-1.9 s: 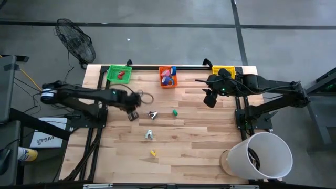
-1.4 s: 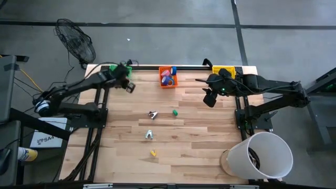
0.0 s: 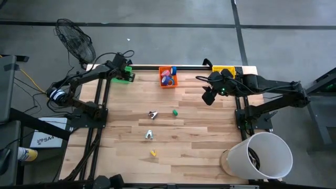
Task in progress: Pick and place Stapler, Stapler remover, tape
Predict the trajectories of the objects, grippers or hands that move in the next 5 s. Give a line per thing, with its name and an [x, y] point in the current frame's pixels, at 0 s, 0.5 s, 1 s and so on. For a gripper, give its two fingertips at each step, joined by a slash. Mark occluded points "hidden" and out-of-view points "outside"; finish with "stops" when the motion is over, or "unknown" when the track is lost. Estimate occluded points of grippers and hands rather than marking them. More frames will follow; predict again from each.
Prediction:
robot's left gripper: [123, 73]/[128, 75] [134, 71]/[136, 75] [142, 84]/[142, 90] [145, 94]/[145, 101] [143, 99]/[145, 109] [140, 108]/[144, 115] [144, 108]/[146, 117] [146, 111]/[150, 120] [146, 115]/[152, 124] [146, 112]/[152, 120] [148, 112]/[154, 120]

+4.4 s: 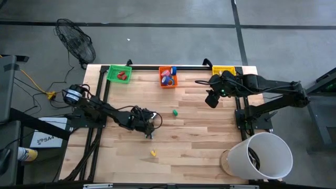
black and silver staple remover: [153, 115] [153, 115] [153, 115] [154, 115] [155, 115] [157, 113] [165, 105] [172, 99] [172, 101] stops
robot's left gripper: [146, 112]/[152, 120] [148, 112]/[154, 120] [149, 111]/[155, 119] [151, 114]/[155, 120] [152, 117]/[153, 119] [154, 116]/[155, 118] [166, 102]/[166, 105] [170, 97]/[170, 101] [171, 100]/[171, 103] stops
robot's right gripper: [206, 91]/[210, 86] [206, 91]/[210, 86] [206, 91]/[210, 86] [206, 91]/[210, 86] [206, 91]/[210, 86] [202, 93]/[204, 87] [187, 98]/[187, 91] [177, 101]/[177, 94] [173, 105]/[173, 98] [172, 104]/[172, 100] [172, 104]/[172, 101]

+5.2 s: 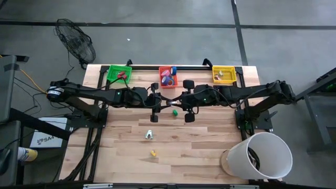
black and silver staple remover: [172, 103] [172, 102] [172, 102] [174, 98] [186, 79] hidden hidden hidden hidden hidden hidden
robot's left gripper: [171, 100]/[171, 104] [171, 100]/[171, 104] [170, 100]/[170, 104] [169, 97]/[168, 106] [146, 79]/[149, 88] [139, 79]/[141, 88] stops
robot's right gripper: [172, 104]/[172, 101] [173, 103]/[173, 100] [173, 102]/[173, 99] [174, 101]/[174, 98] [188, 78]/[190, 76] [203, 68]/[206, 69] [218, 74]/[219, 75] [224, 71]/[224, 74] [223, 69]/[225, 74] [209, 64]/[213, 67] [187, 78]/[191, 77]

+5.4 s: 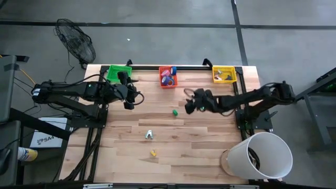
small green stapler: [175, 112] [175, 112] [175, 112] [175, 112] [175, 112] [175, 112] [175, 112] [173, 111] [168, 105] [173, 96] [174, 98]
robot's left gripper: [138, 81]/[140, 90] [138, 81]/[140, 91] [138, 81]/[140, 91] [138, 82]/[140, 91] [138, 82]/[139, 91] [138, 82]/[139, 91] [137, 82]/[139, 92] [138, 83]/[139, 93] [147, 83]/[147, 93] [163, 86]/[161, 94] [172, 91]/[171, 99]
robot's right gripper: [186, 98]/[190, 95] [186, 115]/[190, 111] [182, 124]/[186, 120] [175, 122]/[180, 118] [175, 116]/[180, 113] [175, 114]/[180, 111] [176, 114]/[178, 112] [173, 115]/[174, 113] [166, 107]/[167, 105] [172, 97]/[172, 96] [173, 101]/[173, 99]

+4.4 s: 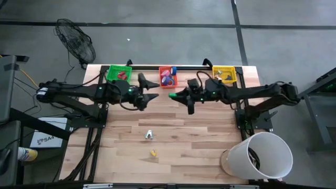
robot's left gripper: [159, 85]/[158, 93] [171, 91]/[170, 98] [173, 95]/[172, 103] [174, 94]/[173, 102] [177, 95]/[175, 103] [176, 99]/[176, 102] [176, 100]/[176, 101] [174, 94]/[174, 95] [158, 75]/[158, 76] [139, 69]/[139, 70] [125, 69]/[126, 70]
robot's right gripper: [171, 98]/[171, 96] [173, 100]/[173, 98] [173, 102]/[173, 100] [173, 102]/[173, 100] [174, 104]/[173, 102] [174, 104]/[173, 102] [174, 105]/[173, 102] [176, 103]/[176, 98] [188, 87]/[190, 82] stops

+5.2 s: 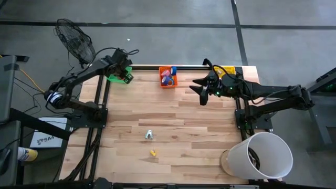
robot's left gripper: [124, 71]/[125, 72] [122, 72]/[123, 73] [122, 72]/[124, 73] [122, 72]/[126, 75] [140, 78]/[140, 83] [140, 99]/[139, 104] [139, 113]/[141, 118] [143, 125]/[146, 129] [149, 131]/[153, 134] [149, 134]/[153, 136] [146, 134]/[153, 139]
robot's right gripper: [189, 86]/[192, 81] [189, 86]/[192, 81] [189, 86]/[192, 81] [189, 86]/[192, 81] [189, 89]/[192, 84] [189, 93]/[191, 88] [190, 94]/[192, 89] [190, 94]/[192, 89] [191, 96]/[193, 91] stops

